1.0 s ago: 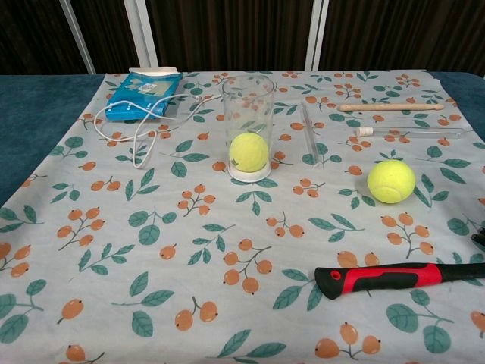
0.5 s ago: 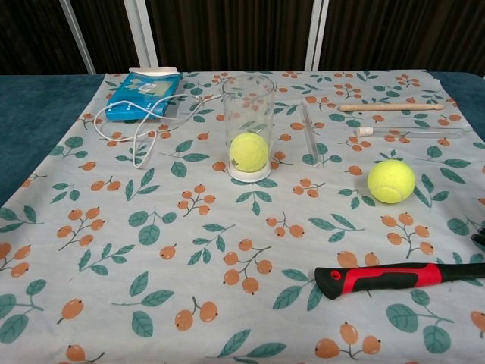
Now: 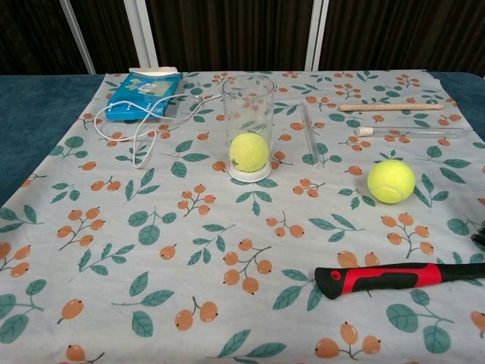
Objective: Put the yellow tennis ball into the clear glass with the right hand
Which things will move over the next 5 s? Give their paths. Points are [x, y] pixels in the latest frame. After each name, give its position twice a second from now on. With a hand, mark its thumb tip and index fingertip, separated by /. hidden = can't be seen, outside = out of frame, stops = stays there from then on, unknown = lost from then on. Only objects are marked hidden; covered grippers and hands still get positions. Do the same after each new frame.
yellow tennis ball: [391, 181] [391, 181] [391, 181] [391, 181] [391, 181] [390, 180] [387, 166] [387, 92] [331, 40] [277, 49] [264, 54]
black and silver robot hand: outside outside [483, 191]/[433, 114] [430, 202]/[393, 135] [406, 200]/[378, 146] [392, 200]/[371, 165] [381, 186]/[368, 152] [379, 115]/[369, 78] [324, 63]/[319, 22] [270, 71]/[260, 30] [257, 72]/[251, 32]

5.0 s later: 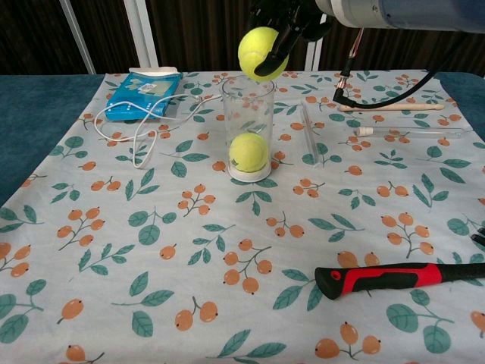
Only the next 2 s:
yellow tennis ball: [263, 54] [250, 119] stops
black and silver robot hand: [256, 72]/[250, 33] [249, 74]/[236, 33] [313, 16]/[305, 0] outside outside

